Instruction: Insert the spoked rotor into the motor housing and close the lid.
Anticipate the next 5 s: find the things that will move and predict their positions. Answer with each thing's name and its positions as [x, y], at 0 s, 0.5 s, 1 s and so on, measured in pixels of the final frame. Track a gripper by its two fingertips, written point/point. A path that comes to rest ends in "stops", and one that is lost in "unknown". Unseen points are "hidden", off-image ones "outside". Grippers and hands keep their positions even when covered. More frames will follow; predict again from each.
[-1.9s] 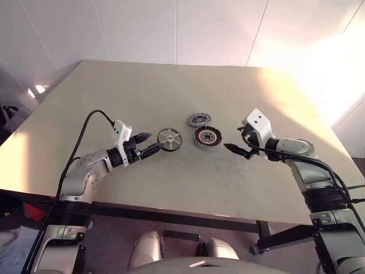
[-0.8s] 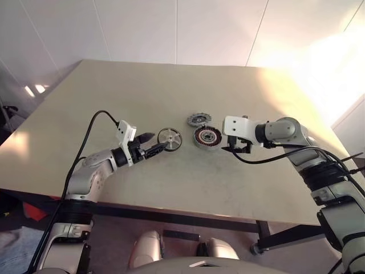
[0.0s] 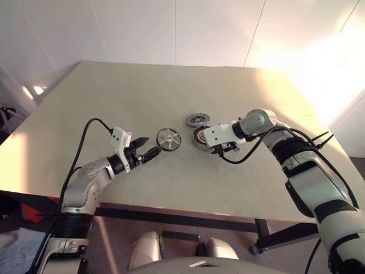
motor housing with copper coils: [206, 138] [206, 138] [204, 138] [203, 138] [203, 138] [203, 138] [203, 138] [206, 144] [210, 154] [203, 156] [200, 145]
gray ribbed lid: [197, 120] [197, 120] [193, 121] [193, 121] [193, 120] [193, 120] [191, 121] [191, 127] [192, 134] [189, 135] [188, 131]
right gripper: [210, 153]/[208, 132] [210, 153]/[207, 132] [207, 148]/[206, 138] [206, 152]/[205, 137] [205, 155]/[204, 135] [204, 154]/[204, 136] [204, 151]/[206, 141] [208, 157]/[209, 148] [213, 168]/[213, 158] [207, 169]/[209, 157] [204, 144]/[208, 124]

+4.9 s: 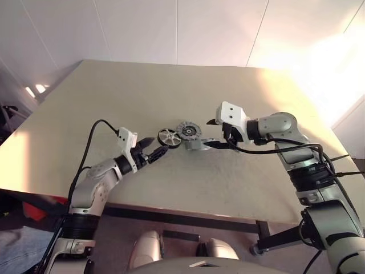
motor housing with copper coils: [200, 144] [201, 146] [203, 151] [204, 155] stops
small metal gear: [237, 149] [237, 149] [237, 149] [237, 149] [237, 149] [238, 149] [238, 149] [236, 149] [238, 149] [237, 149] [230, 144]
left gripper: [155, 138]/[169, 147] [158, 137]/[172, 146] [161, 134]/[175, 144] [165, 132]/[178, 142] [166, 129]/[178, 140] [166, 129]/[178, 139] [167, 131]/[180, 141] [166, 131]/[179, 141] [168, 135]/[180, 146] stops
right gripper: [203, 143]/[206, 123] [209, 145]/[216, 126] [215, 141]/[222, 122] [224, 139]/[234, 123] [227, 147]/[240, 133] [228, 153]/[240, 140] [229, 155]/[240, 142] [228, 153]/[236, 144] [230, 153]/[237, 146] [231, 152]/[237, 147] [227, 145]/[231, 142]

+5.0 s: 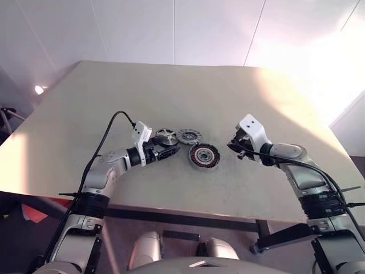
spoked rotor: [167, 138] [168, 138] [168, 138] [168, 138] [168, 138] [169, 138] [170, 140] [170, 141] [174, 143] [190, 148] [205, 154]
small metal gear: [230, 144] [212, 150] [205, 154] [205, 156] [206, 156] [206, 156] [209, 157] [208, 158] [210, 158] hidden hidden
left gripper: [167, 138]/[180, 147] [164, 138]/[178, 149] [162, 138]/[175, 149] [160, 138]/[174, 148] [155, 142]/[168, 147] [162, 140]/[165, 135] [161, 141]/[164, 136] [159, 143]/[162, 139] [163, 145]/[166, 141] [179, 149]/[182, 145] [194, 153]/[197, 149]
right gripper: [227, 145]/[231, 142] [209, 152]/[213, 148] [202, 156]/[206, 152] [200, 155]/[206, 146] [201, 142]/[210, 131] [204, 136]/[213, 125] [205, 134]/[214, 124] [206, 132]/[215, 122] [225, 121]/[236, 111] [238, 116]/[250, 107] [247, 112]/[259, 104]

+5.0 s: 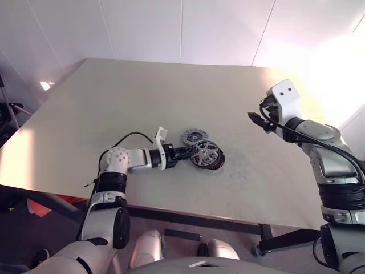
left gripper: [194, 153]/[197, 149] [198, 152]/[201, 148] [200, 151]/[203, 147] [195, 142]/[199, 136] [185, 136]/[188, 131] [174, 137]/[178, 134] [170, 139]/[173, 137] [168, 136]/[172, 136] [166, 138]/[171, 138] [166, 140]/[171, 140] [166, 141]/[171, 141]
right gripper: [247, 112]/[259, 104] [246, 112]/[259, 104] [246, 112]/[259, 104] [237, 114]/[249, 105] [217, 134]/[228, 124] [205, 154]/[214, 144] [208, 148]/[216, 136] [227, 156]/[227, 140] [228, 162]/[221, 144] [229, 167]/[219, 151] [230, 166]/[220, 150]

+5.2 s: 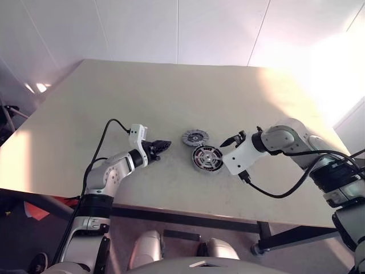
spoked rotor: [208, 158] [207, 158] [207, 158] [202, 146] [191, 138] [190, 136] [185, 141] [181, 146] [180, 148] stops
motor housing with copper coils: [208, 159] [206, 159] [206, 159] [201, 147] [189, 139] [189, 137] [185, 142] [181, 148] [180, 150] stops
gray ribbed lid: [195, 138] [194, 138] [194, 138] [215, 128] hidden [210, 138] [209, 142] [208, 146] stops
left gripper: [167, 142]/[172, 142] [165, 142]/[171, 142] [163, 142]/[168, 142] [159, 140]/[164, 140] [158, 142]/[163, 142] [156, 143]/[161, 143] [158, 143]/[163, 143] [161, 143]/[166, 143] stops
right gripper: [229, 163]/[220, 147] [227, 168]/[218, 154] [221, 164]/[216, 155] [212, 161]/[208, 155] [193, 155]/[194, 148] [191, 148]/[195, 143] [199, 140]/[203, 137] [207, 131]/[210, 131] [213, 136]/[218, 141] [209, 137]/[218, 146] [206, 138]/[217, 152]

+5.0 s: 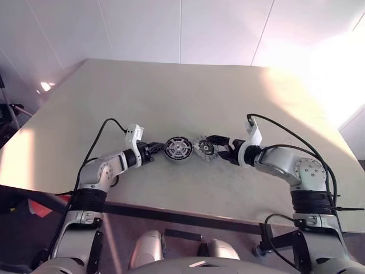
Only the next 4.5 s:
gray ribbed lid: [206, 148] [206, 148] [204, 147] [201, 145] [199, 139] [197, 134] [195, 131] [190, 129] [182, 136] [173, 144]
left gripper: [160, 143]/[166, 144] [160, 143]/[165, 144] [158, 143]/[164, 143] [156, 141]/[161, 142] [154, 140]/[160, 141] [154, 140]/[159, 141] [153, 139]/[159, 140] [153, 138]/[158, 140] [151, 137]/[157, 139] [149, 136]/[155, 138]
right gripper: [206, 138]/[217, 152] [212, 140]/[225, 152] [208, 148]/[220, 160] [203, 140]/[215, 153] [198, 131]/[210, 146] [194, 124]/[206, 138] [187, 117]/[200, 132] [180, 114]/[194, 127] [173, 125]/[186, 124] [165, 137]/[179, 122]

